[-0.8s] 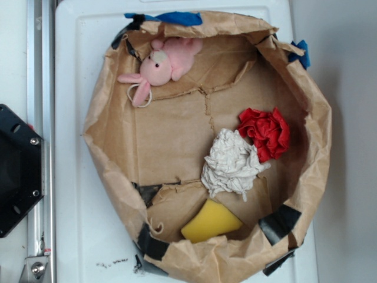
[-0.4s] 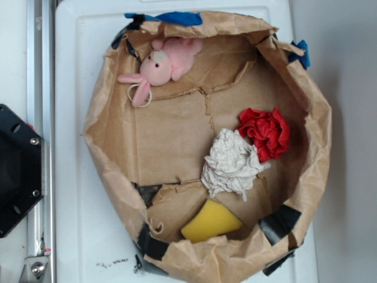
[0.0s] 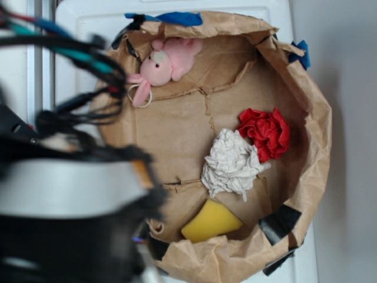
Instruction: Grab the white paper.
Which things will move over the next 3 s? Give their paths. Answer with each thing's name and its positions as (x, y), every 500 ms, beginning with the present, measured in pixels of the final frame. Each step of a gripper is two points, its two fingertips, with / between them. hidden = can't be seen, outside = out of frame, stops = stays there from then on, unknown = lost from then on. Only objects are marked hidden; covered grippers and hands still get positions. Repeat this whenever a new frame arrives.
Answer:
crumpled white paper: (233, 164) (233, 164) (233, 164) (225, 166) (218, 167) (206, 151) (191, 124)
black robot gripper: (68, 203)/(85, 265) (141, 168)/(158, 226) (215, 133)/(231, 187) (213, 142)/(226, 186) (212, 151)/(221, 184) (205, 137)/(213, 165) (194, 107)/(201, 136)

